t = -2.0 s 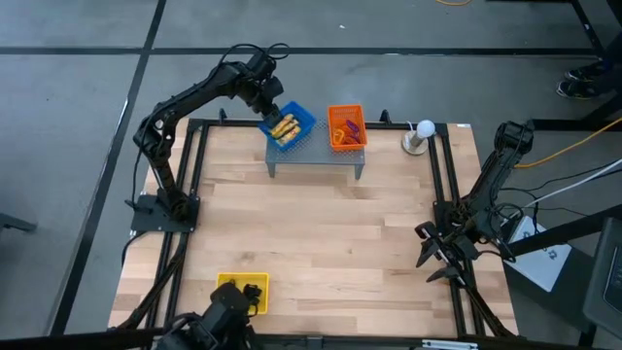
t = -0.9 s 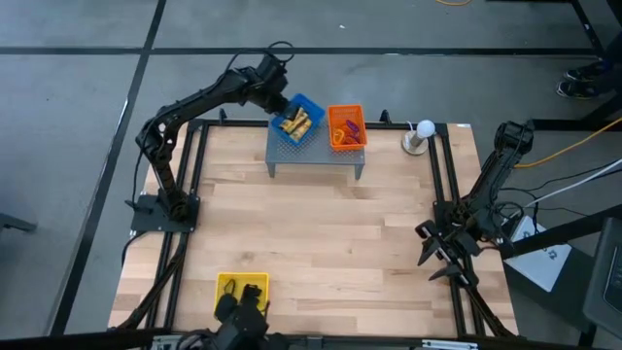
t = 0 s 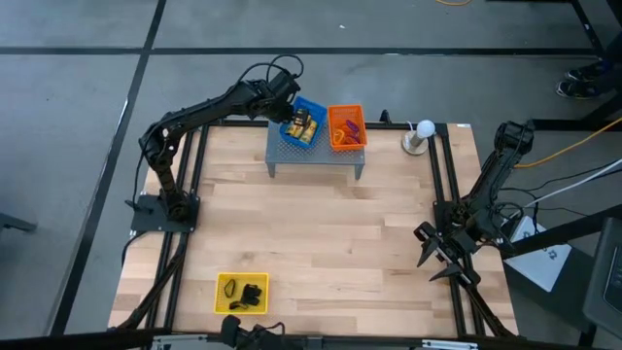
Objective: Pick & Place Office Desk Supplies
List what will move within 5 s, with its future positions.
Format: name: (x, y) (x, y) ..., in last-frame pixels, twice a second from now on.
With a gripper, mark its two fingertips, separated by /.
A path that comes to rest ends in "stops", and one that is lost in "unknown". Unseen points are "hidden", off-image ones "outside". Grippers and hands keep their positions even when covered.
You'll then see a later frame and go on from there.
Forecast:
robot's left gripper: (287, 113)/(288, 113) (292, 122)/(292, 122) (281, 123)/(281, 123) (283, 124)/(283, 124) (288, 122)/(288, 122) (290, 121)/(290, 121) (294, 124)/(294, 124) (296, 124)/(297, 124) stops

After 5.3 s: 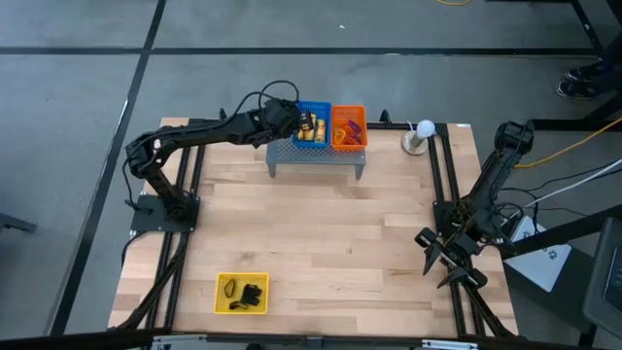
robot's left gripper: (299, 123)/(300, 123) (301, 123)/(301, 123) (297, 121)/(305, 120) (295, 120)/(306, 118) (282, 120)/(294, 122) (282, 129)/(284, 130) (288, 132)/(288, 133) (293, 133)/(294, 133) (294, 134)/(295, 134) (298, 133)/(298, 133) (282, 135)/(282, 135)

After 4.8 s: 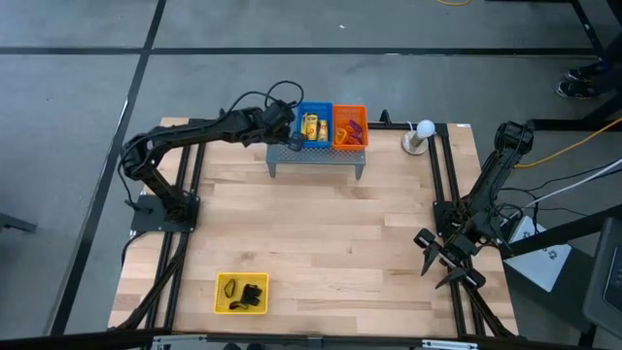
yellow basket with black items: (241, 293) (241, 293) (241, 293) (241, 293) (240, 294) (240, 295) (240, 295) (240, 294) (244, 288) (258, 259) (260, 197)
robot's left gripper: (291, 133)/(292, 134) (283, 154)/(284, 155) (284, 219)/(286, 222) (259, 253)/(264, 266) (252, 250)/(255, 266) (240, 267)/(240, 283) (241, 269)/(241, 284) (240, 273)/(240, 284) (242, 278)/(241, 279) (256, 248)/(256, 248) (257, 179)/(257, 179)
robot's right gripper: (436, 288)/(422, 276) (435, 288)/(422, 276) (435, 288)/(422, 276) (429, 283)/(417, 270) (428, 282)/(416, 269) (424, 280)/(413, 267) stops

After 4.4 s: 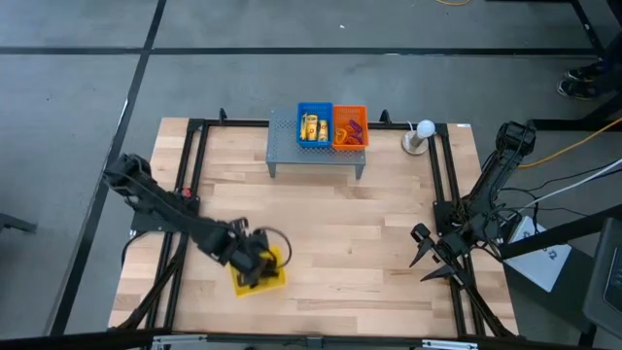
yellow basket with black items: (258, 271) (259, 209) (261, 148) (264, 125) (269, 118) (275, 119) (278, 121) (281, 121) stops
robot's left gripper: (254, 262)/(254, 262) (259, 194)/(259, 194) (248, 148)/(248, 148) (259, 130)/(259, 130) (261, 122)/(262, 122) (268, 127)/(268, 127) (269, 128)/(269, 128) (270, 125)/(275, 124) (272, 123)/(281, 121) (270, 125)/(279, 123) (256, 109)/(266, 109)

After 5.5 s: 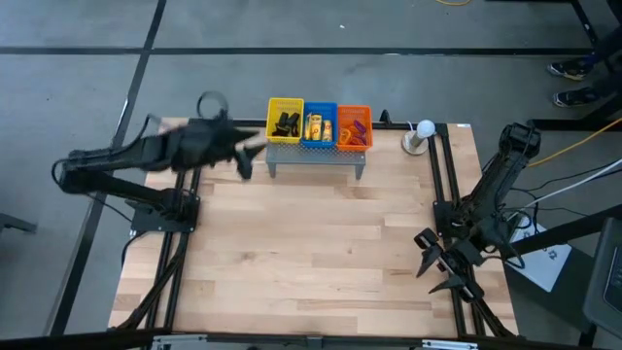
robot's left gripper: (260, 130)/(268, 140) (251, 204)/(253, 220) (238, 200)/(239, 215) (238, 203)/(239, 216) (241, 205)/(242, 218) (243, 221)/(242, 232) (234, 249)/(228, 258) (233, 247)/(227, 257) (227, 243)/(221, 253) (223, 235)/(216, 245) (223, 235)/(216, 245)
robot's right gripper: (429, 291)/(418, 277) (443, 300)/(430, 285) (448, 271)/(436, 257) (456, 273)/(443, 262) (449, 283)/(435, 273) (452, 284)/(437, 275) (442, 282)/(429, 272) (435, 277)/(423, 265) stops

